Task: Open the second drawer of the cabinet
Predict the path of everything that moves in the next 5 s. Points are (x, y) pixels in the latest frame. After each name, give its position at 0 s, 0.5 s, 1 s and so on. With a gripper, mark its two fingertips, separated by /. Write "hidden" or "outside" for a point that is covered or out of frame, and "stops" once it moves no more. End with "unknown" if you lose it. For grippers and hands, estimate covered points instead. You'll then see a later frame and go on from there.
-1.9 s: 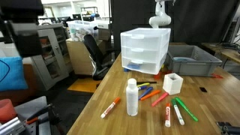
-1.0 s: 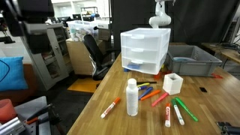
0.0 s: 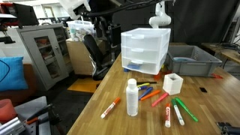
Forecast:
white plastic bottle: (132, 98) (132, 98) (132, 98) (132, 98) (132, 98) (132, 98) (133, 100) (137, 107) (142, 113) (150, 117) (160, 117)
red and white marker: (168, 115) (168, 115) (168, 115) (168, 115) (168, 115) (168, 115) (168, 115) (168, 115) (168, 115) (170, 115) (173, 114)
gripper: (113, 51)/(101, 38) (117, 51)/(106, 37) (128, 54)/(122, 38) (130, 53)/(125, 38) (131, 54)/(128, 38) (133, 56)/(132, 40) (134, 56)/(134, 41) (135, 60)/(137, 46) (134, 60)/(136, 46) (135, 61)/(137, 47) (133, 59)/(135, 45)

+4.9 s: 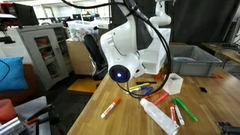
translucent white middle drawer: (144, 51) (144, 51) (144, 51) (144, 51) (144, 51) (144, 51) (143, 52) (142, 53) (140, 54) (138, 55) (136, 57)
gripper: (134, 59)/(136, 46) (133, 60)/(134, 47) (135, 56)/(136, 49) (136, 53)/(136, 51) (136, 53)/(136, 50) (135, 53)/(135, 50) (133, 54)/(133, 51) (131, 55)/(131, 52) (128, 56)/(128, 54) (125, 57)/(125, 55) (122, 59)/(122, 56)

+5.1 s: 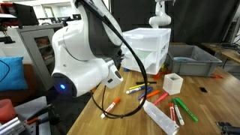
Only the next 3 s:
gripper: (121, 59)/(121, 56) (121, 61)/(121, 58) (122, 61)/(122, 58) (117, 61)/(118, 50) (104, 64)/(109, 48) (99, 74)/(109, 58) (98, 78)/(108, 62)

